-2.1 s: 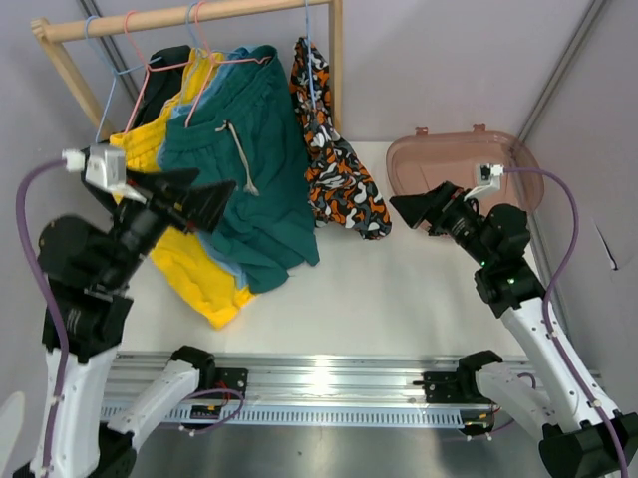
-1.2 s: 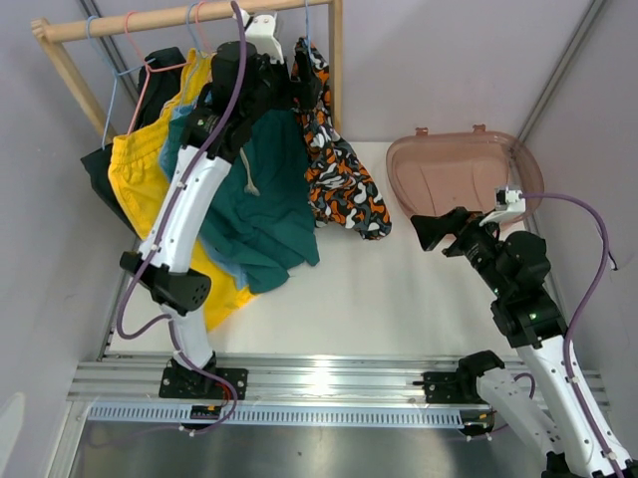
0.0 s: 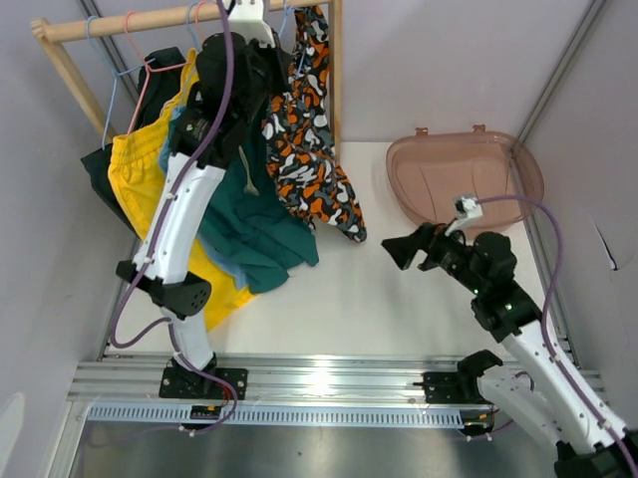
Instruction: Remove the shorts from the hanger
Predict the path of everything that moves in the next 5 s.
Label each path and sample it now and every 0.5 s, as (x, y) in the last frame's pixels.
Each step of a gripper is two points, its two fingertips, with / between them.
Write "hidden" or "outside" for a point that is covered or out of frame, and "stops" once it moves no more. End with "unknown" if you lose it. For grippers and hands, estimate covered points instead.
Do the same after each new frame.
orange camouflage shorts: (311, 141) (296, 137) (292, 138) (286, 147) (300, 166) (326, 179) (500, 98) (496, 143) (488, 179) stops
blue wire hanger: (291, 55) (280, 58) (272, 62) (258, 67) (259, 94) (255, 141) (238, 163) (260, 123) (278, 87) (285, 80) (288, 82)
robot's left gripper: (288, 56)/(288, 56) (281, 67)/(281, 67) (275, 79)/(275, 79) (261, 80)/(261, 80) (246, 74)/(246, 74) (252, 150)/(252, 150) (228, 173)/(228, 173) (248, 166)/(248, 166) (275, 80)/(275, 80) (279, 79)/(279, 79) (244, 80)/(284, 80)
robot's right gripper: (382, 241)/(407, 235) (256, 220)/(287, 193) (245, 193)/(280, 177) (269, 196)/(269, 196) (271, 291)/(271, 291) (357, 130)/(357, 130) (579, 1)/(579, 1) (465, 124)/(496, 137) (424, 142)/(460, 151) (400, 207)/(434, 211) (385, 214)/(419, 215)

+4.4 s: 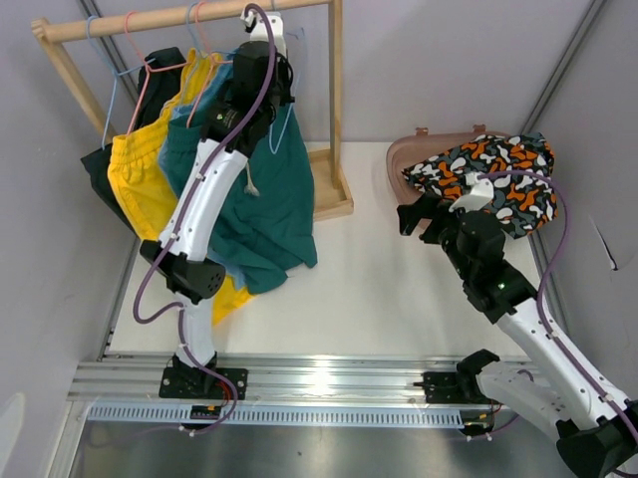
dark green shorts: (245, 174) (245, 174) (245, 174) (245, 174) (246, 174) (247, 173) (248, 172) (245, 175) (246, 180) (255, 196) (277, 218)
pink wire hanger: (221, 72) (221, 72) (221, 72) (221, 72) (221, 72) (220, 71) (217, 69) (216, 68) (214, 80) (207, 105) (201, 127)
robot's left gripper: (279, 79)/(279, 79) (248, 81)/(287, 82) (153, 80)/(197, 74) (190, 90)/(220, 86) (204, 80)/(213, 79) (213, 84)/(215, 84) (212, 73)/(212, 73) (213, 70)/(213, 70) (209, 79)/(209, 79) (207, 96)/(207, 96) (202, 118)/(202, 118)
robot's right gripper: (401, 206)/(435, 210) (385, 213)/(420, 215) (379, 219)/(414, 220) (379, 222)/(415, 222) (381, 230)/(416, 231) (383, 232)/(419, 233) (374, 234)/(409, 231) (220, 217)/(256, 188) (197, 217)/(204, 212) (247, 317)/(247, 317) (275, 232)/(275, 232)

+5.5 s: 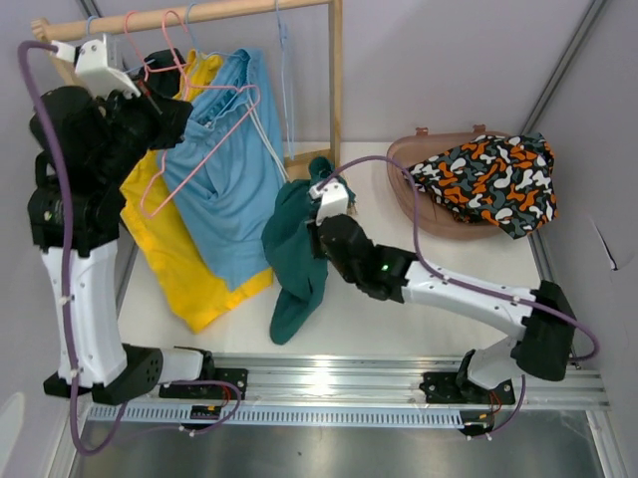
orange camouflage shorts: (488, 179) (488, 179) (493, 181) (494, 181) stops
dark green shorts: (301, 246) (425, 136) (435, 162) (439, 173) stops
pink wire hanger: (195, 117) (204, 114) (227, 100) (241, 88) (238, 72) (250, 78) (258, 80) stops
blue wire hanger: (202, 68) (202, 68) (202, 68) hidden hidden hidden (202, 68) (203, 68) (204, 68) (206, 68) (214, 75)
robot's left gripper: (189, 104)/(189, 104) (200, 101)/(200, 101) (218, 89)/(218, 89) (237, 76)/(237, 76) (237, 50)/(237, 50) (251, 65)/(253, 64) (178, 57)/(220, 46) (169, 74)/(206, 64) (194, 83)/(206, 79) (198, 73)/(210, 69) (199, 67)/(212, 64)
robot's right gripper: (313, 223)/(313, 223) (474, 51)/(474, 51) (443, 172)/(469, 181) (425, 195)/(457, 207) (416, 201)/(448, 212) (413, 214)/(445, 224) (400, 218)/(433, 226) (402, 223)/(435, 231) (405, 227)/(438, 235) (399, 229)/(432, 235) (394, 209)/(429, 212)

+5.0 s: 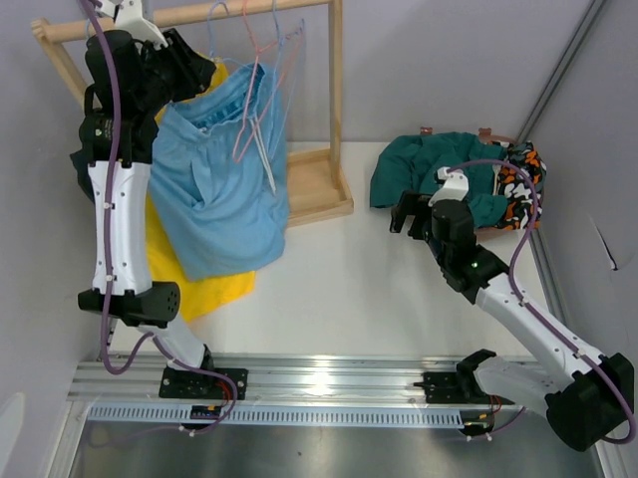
light blue shorts: (222, 176) (243, 218) (252, 234) (253, 236) (253, 236) (253, 236) (255, 237) (260, 238) (312, 220) (334, 229) (331, 223)
blue wire hanger: (214, 76) (251, 184) (274, 232) (279, 239) (279, 239) (279, 239) (282, 238) (290, 230) (338, 160) (350, 167) (343, 156)
robot's left gripper: (200, 69)/(213, 65) (207, 91)/(221, 88) (241, 213)/(257, 212) (301, 237)/(314, 241) (293, 240)/(307, 245) (291, 246)/(304, 251) (292, 252)/(292, 252) (304, 245)/(304, 245) (337, 146)/(337, 146) (351, 155)/(351, 155) (346, 146)/(346, 146)
robot's right gripper: (394, 209)/(429, 212) (396, 211)/(432, 215) (392, 219)/(428, 220) (399, 226)/(435, 228) (406, 232)/(442, 234) (409, 231)/(445, 234) (411, 231)/(447, 234) (411, 230)/(447, 234) (355, 247)/(383, 226) (286, 252)/(322, 230) (269, 257)/(310, 243)

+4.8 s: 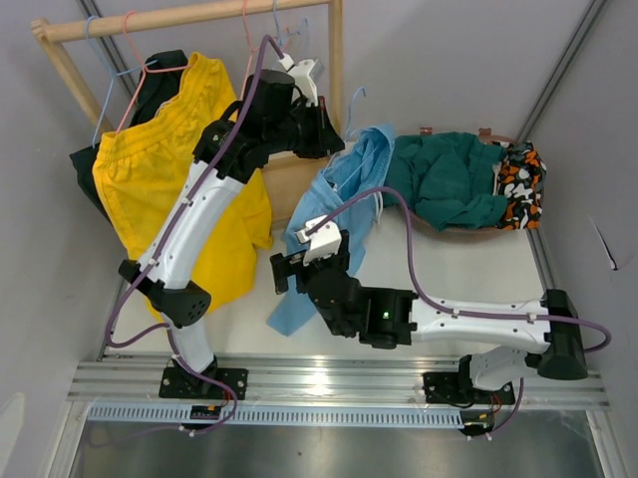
light blue shorts: (330, 224) (335, 219) (313, 231) (296, 301) (349, 281) (406, 258) (397, 189) (437, 147) (453, 168) (452, 174) (453, 174)
blue wire hanger: (343, 157) (343, 153) (305, 151) (290, 223) (308, 225) (328, 225) (325, 254) (321, 269) stops
robot's left gripper: (343, 146)/(343, 146) (341, 143)/(341, 143) (323, 131)/(323, 131) (308, 141)/(308, 141) (281, 245)/(303, 252) (275, 235)/(302, 243) (282, 230)/(308, 238) (284, 237)/(309, 246) (288, 240)/(308, 249) (300, 233)/(315, 244) (303, 240)/(316, 251)
robot's right gripper: (275, 256)/(316, 240) (294, 250)/(294, 250) (254, 329)/(254, 329) (282, 316)/(282, 316) (336, 304)/(336, 304) (441, 135)/(441, 135) (399, 78)/(399, 78) (624, 8)/(624, 8) (501, 134)/(523, 140) (475, 164)/(513, 176) (470, 166)/(507, 179)

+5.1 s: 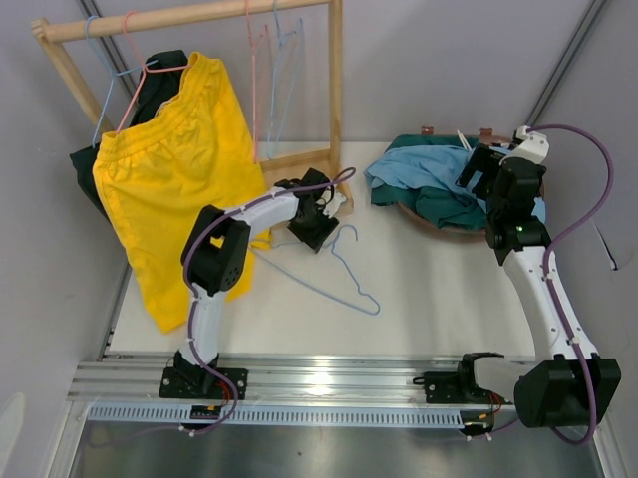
blue wire hanger: (284, 78) (281, 76) (280, 76) (281, 76) (282, 76) (281, 76) (281, 76) (284, 74) (288, 72) (297, 71) (304, 69)
pink wire hanger: (257, 80) (255, 78) (257, 78) (255, 78) (257, 78) (258, 78) (259, 78) (266, 76) (278, 74) (291, 73) (293, 72)
blue wire hanger: (321, 269) (333, 261) (361, 263) (345, 163) (235, 108) (173, 93) (191, 113) (219, 112) (229, 113) (220, 72) (225, 91)
robot's left gripper: (304, 241)/(317, 252) (312, 247)/(312, 247) (339, 254)/(339, 254) (305, 159)/(305, 159) (155, 128)/(155, 128) (145, 148)/(145, 148) (169, 141)/(169, 141) (208, 114)/(208, 114) (221, 121)/(221, 121) (177, 111)/(177, 111) (124, 118)/(124, 118)
robot's right gripper: (469, 166)/(506, 179) (469, 171)/(506, 184) (477, 173)/(515, 187) (481, 174)/(518, 190) (473, 183)/(510, 198) (469, 185)/(506, 199) (468, 189)/(504, 203) (467, 190)/(504, 204) (464, 190)/(500, 204) (454, 192)/(489, 203) (451, 199)/(487, 210)

